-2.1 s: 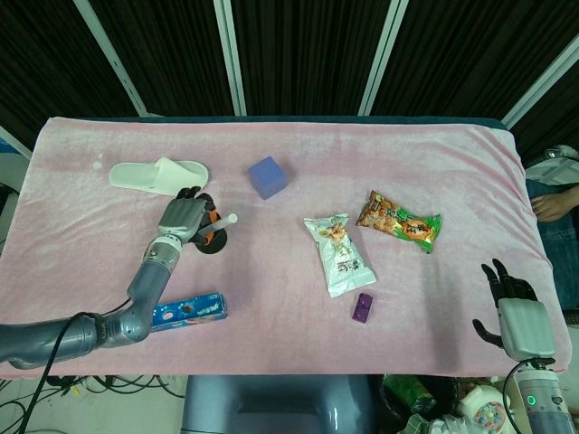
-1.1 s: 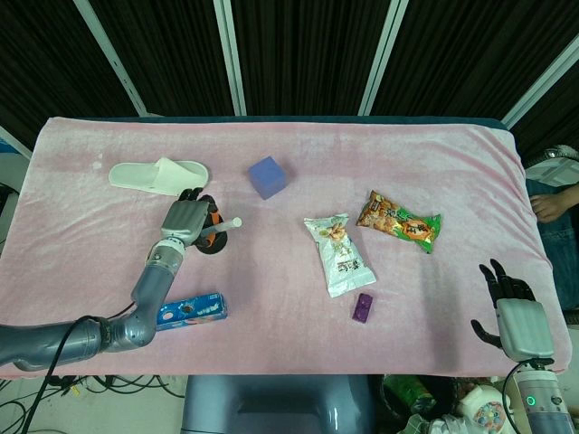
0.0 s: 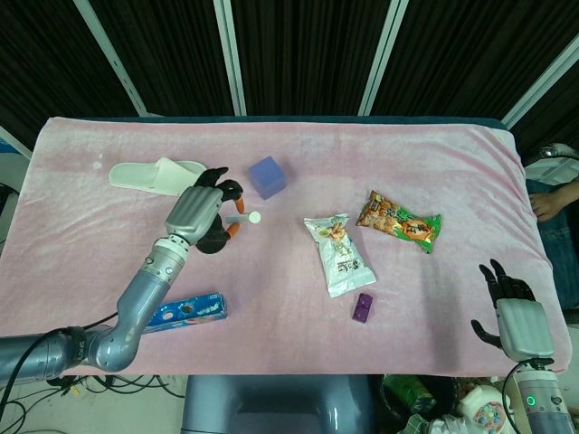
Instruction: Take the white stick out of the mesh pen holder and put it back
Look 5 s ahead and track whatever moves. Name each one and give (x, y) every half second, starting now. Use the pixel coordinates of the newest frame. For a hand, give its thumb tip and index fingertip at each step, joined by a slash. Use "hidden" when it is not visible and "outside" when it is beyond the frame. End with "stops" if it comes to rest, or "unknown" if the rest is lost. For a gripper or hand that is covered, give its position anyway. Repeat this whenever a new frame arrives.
white stick: (242, 218) (267, 230) (283, 238) (267, 253) (233, 230) (254, 226) (215, 199) (218, 225) (238, 225) (221, 202) (207, 205)
left robot hand: (236, 225)/(242, 212) (257, 228)/(264, 216) (276, 243)/(280, 231) (270, 265)/(273, 250) (227, 235)/(233, 222) (247, 229)/(253, 215) (224, 213)/(227, 197) (218, 234)/(220, 216) (239, 231)/(241, 217) (226, 214)/(229, 197) (212, 217)/(215, 201)

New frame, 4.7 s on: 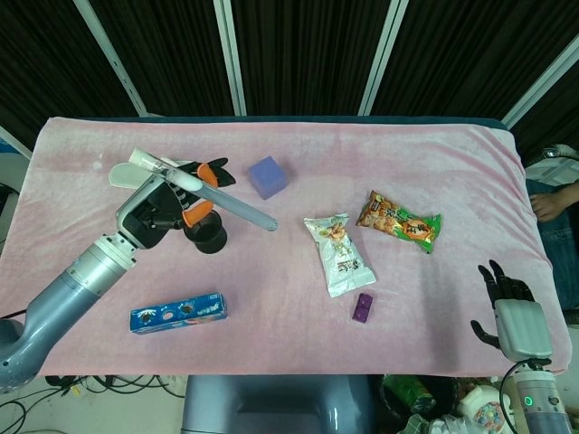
white stick: (204, 191) (208, 214) (211, 214) (210, 214) (196, 212) (193, 213) (203, 222) (209, 225) (214, 225) stops
left robot hand: (211, 204)/(214, 185) (214, 226)/(216, 211) (212, 222)/(214, 208) (207, 219)/(209, 206) (194, 222)/(196, 208) (194, 223)/(194, 209) (201, 229)/(202, 215) (205, 232)/(207, 219) (207, 233)/(210, 219) (198, 228)/(205, 207) (154, 239)/(162, 202)

